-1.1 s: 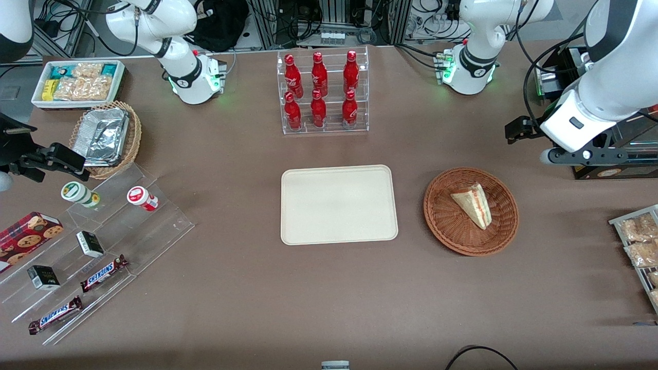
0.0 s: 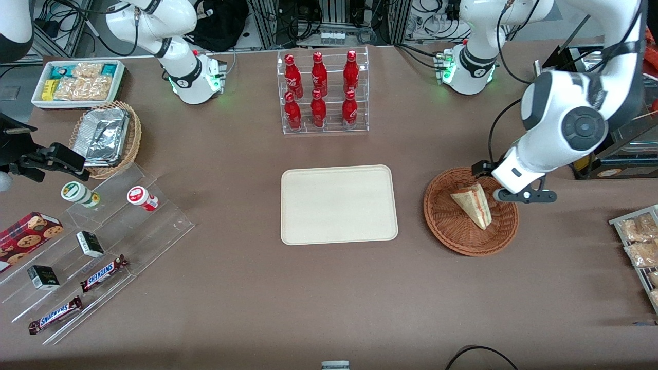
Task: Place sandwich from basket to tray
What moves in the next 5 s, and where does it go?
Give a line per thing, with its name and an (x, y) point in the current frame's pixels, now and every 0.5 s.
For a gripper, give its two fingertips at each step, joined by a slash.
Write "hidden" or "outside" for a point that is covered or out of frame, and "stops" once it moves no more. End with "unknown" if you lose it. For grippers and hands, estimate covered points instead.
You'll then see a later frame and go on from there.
triangular sandwich: (473, 205) (473, 205) (473, 205) (473, 205) (474, 202) (456, 196) (410, 200) (363, 204) (344, 201) stops
gripper: (479, 176)/(512, 177) (470, 187)/(499, 181) (472, 196)/(492, 178) (465, 204)/(482, 185) (471, 193)/(477, 186) (463, 181)/(468, 177) (403, 182)/(408, 180) (358, 186)/(362, 185) (342, 187)/(346, 186) (333, 191)/(350, 186) (362, 190)/(391, 179)

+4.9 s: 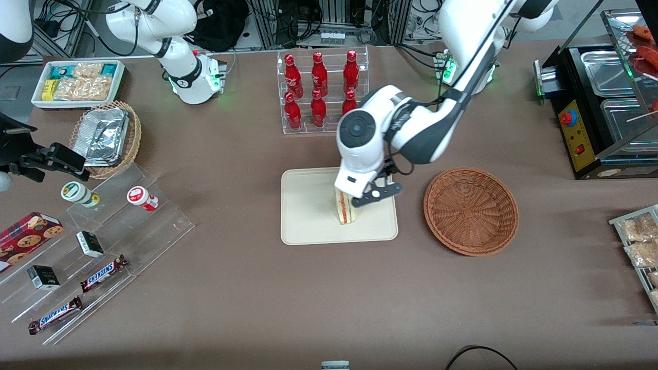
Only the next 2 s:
gripper: (356, 189)/(385, 178) (410, 199)/(441, 187) (459, 192)/(493, 183) (496, 155)/(535, 154) (538, 136)/(580, 138)

